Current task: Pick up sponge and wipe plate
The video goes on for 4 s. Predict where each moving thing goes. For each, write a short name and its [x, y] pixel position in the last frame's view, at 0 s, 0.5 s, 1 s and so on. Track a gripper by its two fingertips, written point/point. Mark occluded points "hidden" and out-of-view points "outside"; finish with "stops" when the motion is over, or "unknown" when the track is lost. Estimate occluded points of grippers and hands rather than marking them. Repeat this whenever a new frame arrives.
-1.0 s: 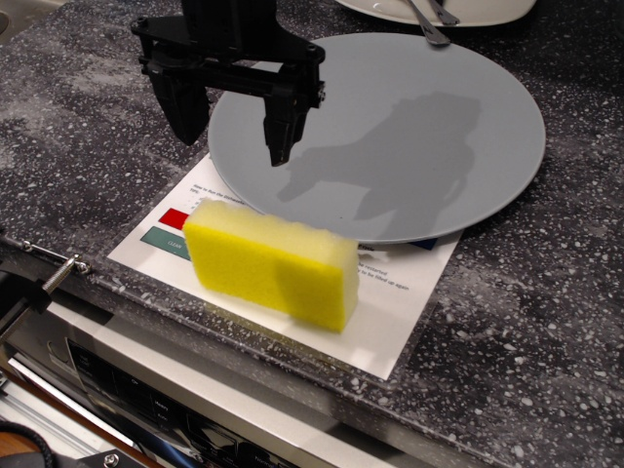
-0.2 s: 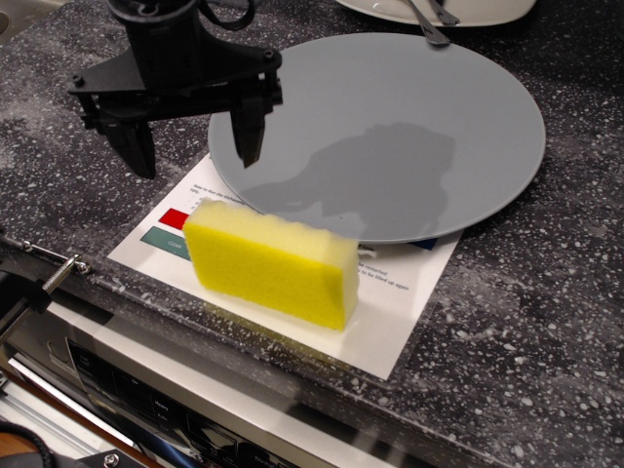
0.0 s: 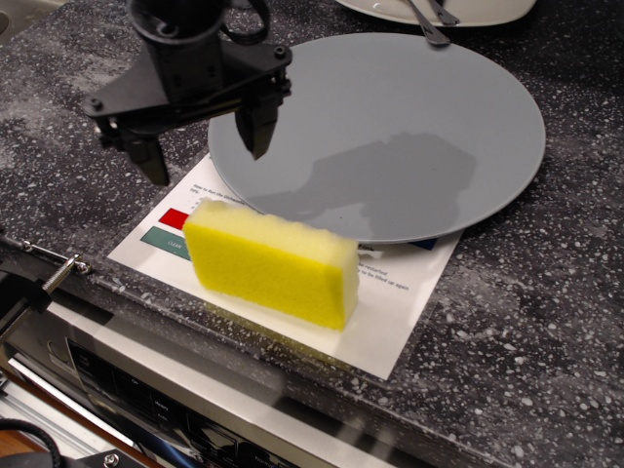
yellow sponge: [271, 263] [271, 263] [271, 263] [271, 263] [268, 259] [304, 174] [337, 165] [375, 100] [416, 102]
black robot gripper: [163, 184]/[257, 158] [201, 204]/[278, 165] [226, 249]/[284, 193] [239, 270]/[284, 213] [251, 257]/[272, 223] [286, 161]/[299, 138] [325, 154]/[334, 134] [361, 91]/[365, 72] [403, 94]/[405, 74]

